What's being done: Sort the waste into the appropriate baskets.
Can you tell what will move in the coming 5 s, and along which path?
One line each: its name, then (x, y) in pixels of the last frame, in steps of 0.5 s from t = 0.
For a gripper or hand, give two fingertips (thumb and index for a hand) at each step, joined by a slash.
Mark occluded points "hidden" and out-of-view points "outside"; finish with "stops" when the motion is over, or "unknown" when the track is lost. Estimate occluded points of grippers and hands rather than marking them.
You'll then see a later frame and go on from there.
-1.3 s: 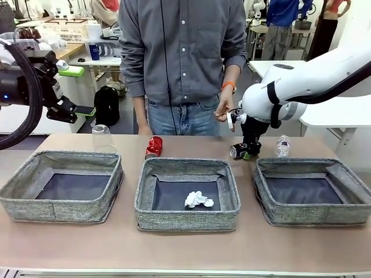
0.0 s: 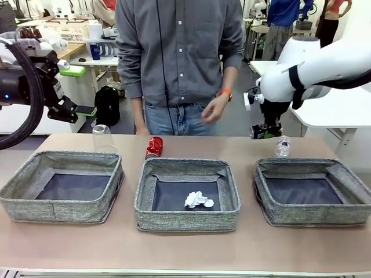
black soda can: (266, 131) (271, 132) (276, 133) (272, 131) (230, 116) (196, 105) (193, 73) (193, 44) (192, 38) stops
hand on the left: (150, 140)/(144, 147) (148, 140)/(143, 147) (147, 140)/(142, 147) (147, 141)/(143, 148) (154, 140)/(149, 147) stops
hand on the right: (202, 116)/(203, 122) (205, 125)/(208, 131) (209, 133)/(212, 140) (212, 140)/(216, 147) (216, 141)/(220, 147) (217, 140)/(220, 147) (216, 140)/(219, 147) stops
robot's right gripper: (267, 130)/(268, 136) (290, 130)/(290, 136) (276, 134)/(276, 140) (279, 135)/(278, 141) (242, 113)/(234, 118) (196, 108)/(179, 108) (205, 82)/(186, 83) (203, 50)/(184, 51) stops

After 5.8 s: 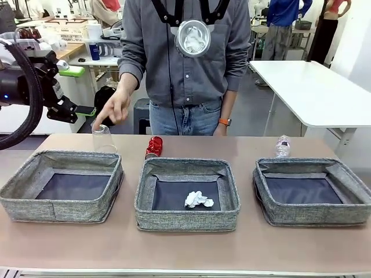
black soda can: (192, 39) (192, 39) (183, 54) (107, 104) (79, 126) (77, 132) (71, 135) (74, 151) (76, 191) stops
hand on the left: (123, 117)/(93, 129) (123, 120)/(96, 138) (124, 120)/(96, 137) (124, 121)/(97, 138) (125, 121)/(97, 138) (125, 122)/(97, 138) (125, 122)/(97, 140) (126, 122)/(99, 140) (127, 122)/(99, 139) (138, 120)/(123, 133) (152, 127)/(151, 134)
hand on the right: (213, 138)/(217, 145) (213, 138)/(217, 145) (214, 137)/(217, 144) (213, 138)/(217, 145) (213, 138)/(217, 145) (213, 138)/(217, 145) (213, 138)/(217, 145) (213, 138)/(217, 145) (213, 138)/(217, 145) (210, 138)/(214, 145) (203, 137)/(207, 145)
robot's left gripper: (82, 75)/(94, 110) (82, 75)/(94, 110) (69, 99)/(74, 128) outside outside outside outside outside outside outside outside
robot's right gripper: (202, 50)/(183, 51) (202, 50)/(183, 51) (188, 64)/(171, 67) (105, 106)/(92, 110) (82, 139)/(72, 146) (90, 126)/(81, 133) (78, 140)/(69, 145) (88, 134)/(63, 147) (87, 134)/(64, 147) (100, 121)/(75, 132) (151, 104)/(123, 104)

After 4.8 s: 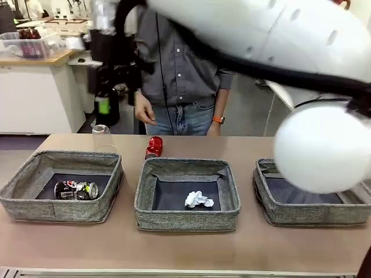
hand on the left: (154, 118)/(156, 124) (150, 136)/(145, 144) (145, 137)/(141, 145) (148, 137)/(144, 145) (158, 138)/(154, 145) (156, 138)/(151, 145) (153, 138)/(149, 145) (156, 133)/(152, 139) (159, 103)/(158, 109) (167, 101)/(159, 114) (171, 111)/(157, 129)
hand on the right: (207, 137)/(211, 145) (199, 136)/(203, 144) (199, 136)/(203, 143) (203, 137)/(207, 144) (214, 138)/(217, 145) (212, 138)/(215, 145) stops
robot's left gripper: outside (11, 121)/(17, 151) (37, 122)/(41, 150) (86, 81)/(93, 116) (79, 83)/(85, 118) (78, 68)/(90, 104) stops
robot's right gripper: (131, 106)/(104, 112) (184, 111)/(157, 108) (217, 114)/(186, 108) (242, 128)/(217, 102) (232, 124)/(208, 97) (275, 107)/(276, 63) (270, 108)/(270, 64) stops

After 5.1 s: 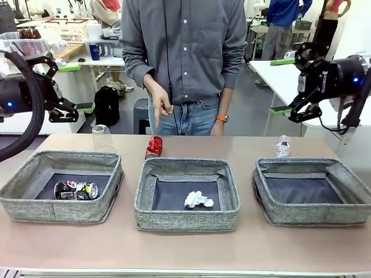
robot's left gripper: (80, 69)/(93, 104) (123, 83)/(123, 112) (153, 112)/(138, 130) (159, 128)/(139, 131) (154, 132)/(130, 136) (161, 135)/(138, 143) (166, 141)/(143, 144) (165, 148)/(142, 150) (166, 150)/(144, 152) (163, 152)/(148, 153) (159, 153)/(151, 154)

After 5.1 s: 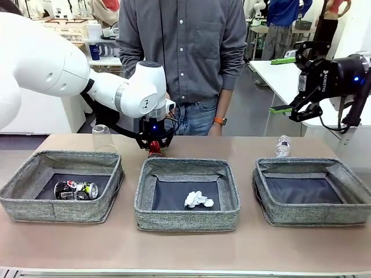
red soda can: (155, 149) (149, 144) (129, 127) (131, 133) (134, 122) (151, 70) (164, 46) (177, 37) (181, 38) stops
hand on the left: (173, 114)/(160, 130) (168, 117)/(158, 131) (154, 133)/(148, 141) (148, 138)/(143, 145) (147, 140)/(142, 147) (149, 140)/(144, 147) (152, 139)/(148, 147) (155, 139)/(151, 147) (156, 139)/(152, 147) (157, 138)/(152, 146) (153, 136)/(146, 144)
hand on the right: (208, 138)/(212, 145) (205, 138)/(209, 145) (201, 137)/(205, 144) (200, 137)/(204, 144) (202, 136)/(206, 143) (207, 138)/(211, 145) (211, 139)/(215, 146) stops
robot's left gripper: (159, 153)/(151, 154) (154, 149)/(145, 150) (136, 131)/(125, 132) (143, 138)/(131, 137) (146, 135)/(133, 135) (162, 71)/(146, 72) (175, 50)/(159, 51) (191, 46)/(176, 46) (194, 46)/(179, 47) stops
robot's right gripper: (272, 108)/(272, 64) (272, 108)/(272, 64) (272, 108)/(272, 64) (272, 108)/(272, 64) (274, 108)/(273, 65) (369, 111)/(362, 66) (349, 112)/(340, 68) stops

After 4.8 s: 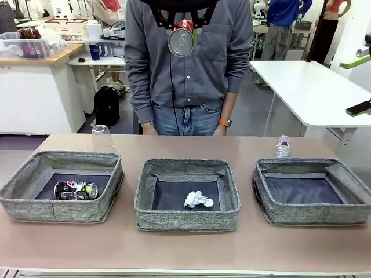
black soda can: (76, 191) (76, 191) (76, 191) (76, 191) (76, 191) (76, 191) (76, 191) (76, 191) (78, 188) (84, 180) (85, 178)
red soda can: (181, 38) (181, 38) (181, 38) (181, 38) (142, 69) (103, 100) (69, 147) (64, 158) (65, 170) (73, 183) (72, 187)
hand on the left: (158, 137)/(153, 145) (146, 134)/(134, 144) (134, 131)/(116, 143) (122, 129)/(97, 142) (123, 129)/(98, 142) (123, 129)/(98, 142) (123, 129)/(99, 143) (124, 130)/(100, 143) (125, 130)/(101, 143) (125, 129)/(101, 143) (151, 122)/(147, 129)
robot's left gripper: (194, 46)/(179, 47) (194, 46)/(179, 47) (194, 46)/(179, 47) (194, 46)/(179, 47) (193, 49)/(178, 49) (140, 79)/(127, 78) (78, 155)/(65, 156) (73, 169)/(60, 170) (80, 163)/(50, 165) (81, 157)/(47, 159) (87, 150)/(53, 154)

